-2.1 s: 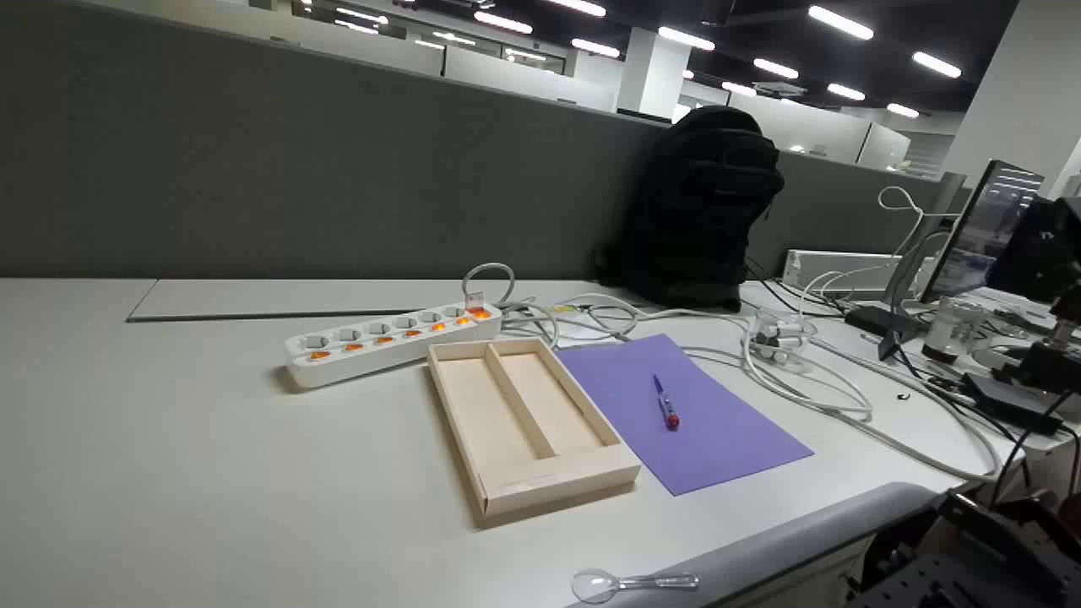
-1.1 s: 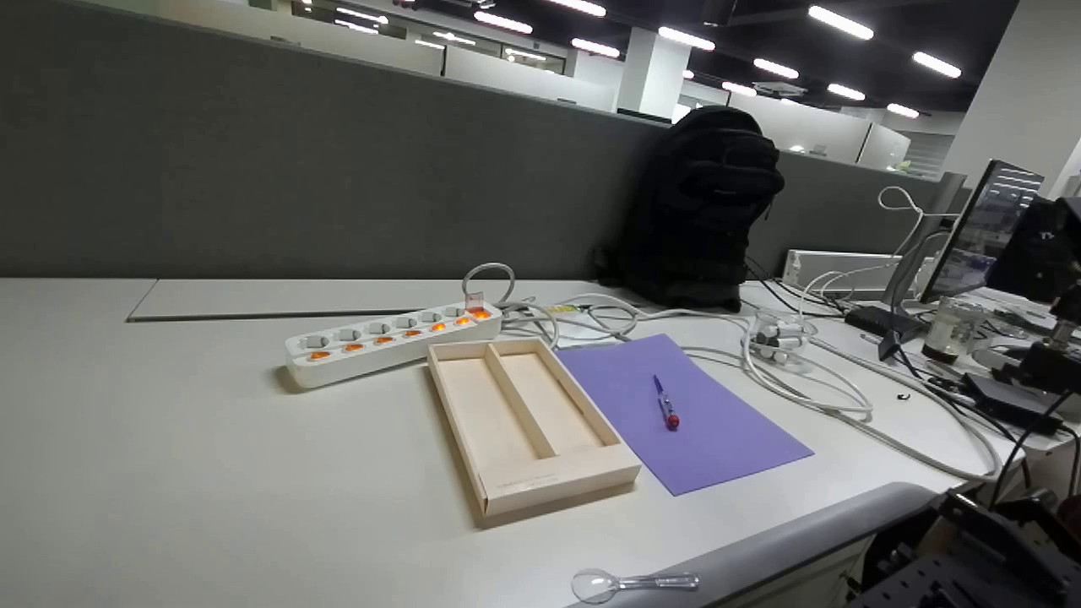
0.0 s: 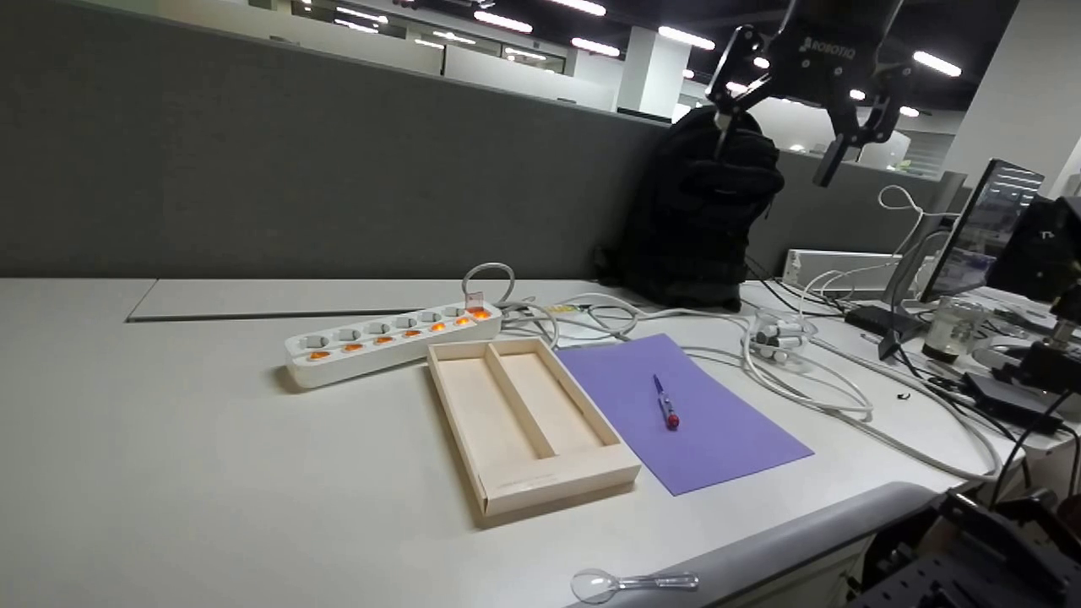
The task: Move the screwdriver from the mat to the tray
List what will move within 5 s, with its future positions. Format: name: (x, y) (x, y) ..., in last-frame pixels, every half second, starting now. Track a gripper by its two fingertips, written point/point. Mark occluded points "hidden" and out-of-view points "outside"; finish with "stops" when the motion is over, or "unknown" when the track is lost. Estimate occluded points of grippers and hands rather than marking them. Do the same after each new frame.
small screwdriver with red cap: (665, 404) (665, 404) (665, 404) (665, 404) (665, 404) (665, 404) (665, 404) (665, 404) (665, 404) (655, 403) (626, 385)
gripper: (815, 180)/(724, 158) (813, 191)/(724, 169) (806, 246)/(729, 223) (771, 292)/(705, 276) (737, 330)/(676, 318) (734, 337)/(673, 325) (729, 365)/(669, 357) (704, 383)/(648, 378) (680, 397)/(638, 394) (653, 397)/(640, 396) (628, 381)/(619, 380)

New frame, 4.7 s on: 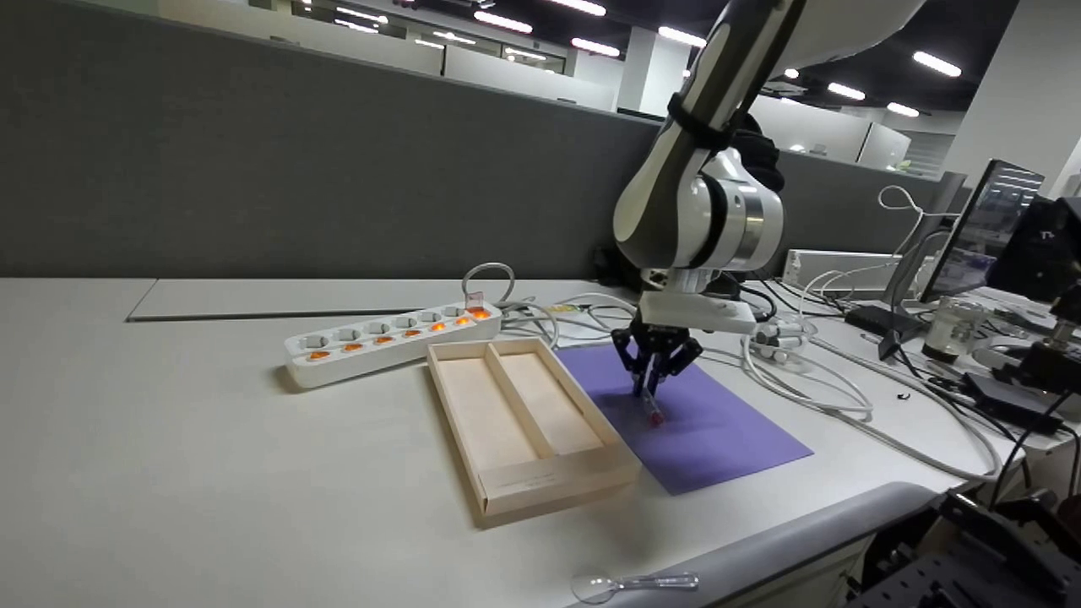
small screwdriver with red cap: (649, 402) (615, 377) (595, 366) (577, 381) (568, 375) (555, 371) (532, 372) (525, 366) (518, 358) (505, 362) (499, 378)
wooden compartment tray: (527, 422) (527, 422) (527, 422) (527, 422) (524, 420) (518, 418) (495, 425) (487, 427) stops
gripper: (648, 394)/(639, 393) (614, 371)/(605, 371) (588, 355)/(578, 355) (574, 369)/(564, 369) (570, 369)/(560, 368) (561, 363)/(552, 361) (535, 364)/(525, 362) (528, 364)/(518, 362) (530, 346)/(521, 343) (508, 353)/(498, 350) (506, 371)/(496, 368)

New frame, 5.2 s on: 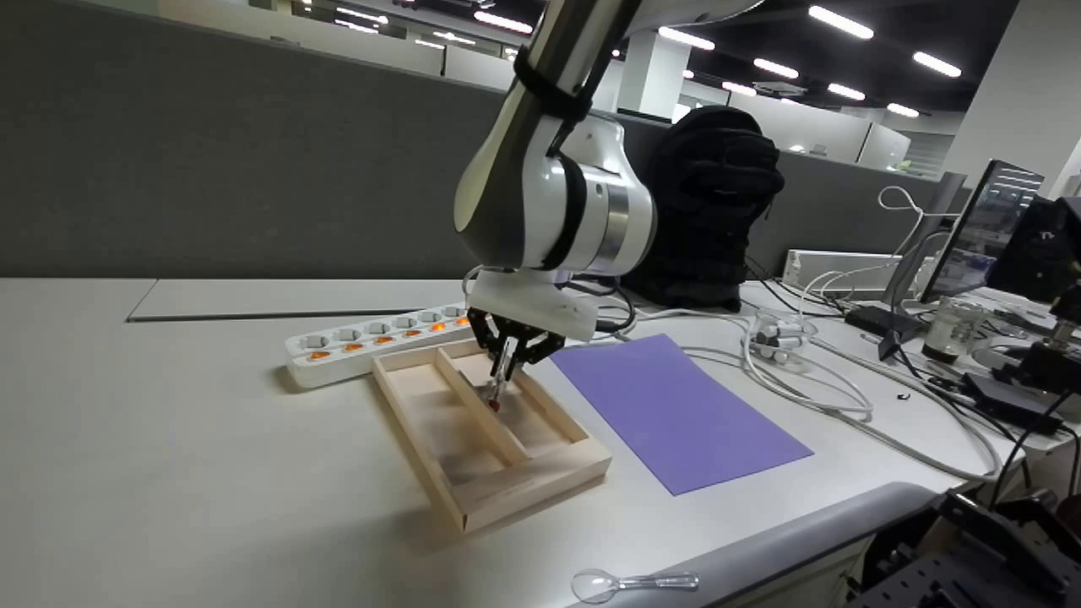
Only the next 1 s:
gripper: (506, 376)/(496, 372) (517, 378)/(477, 364) (536, 331)/(478, 306)

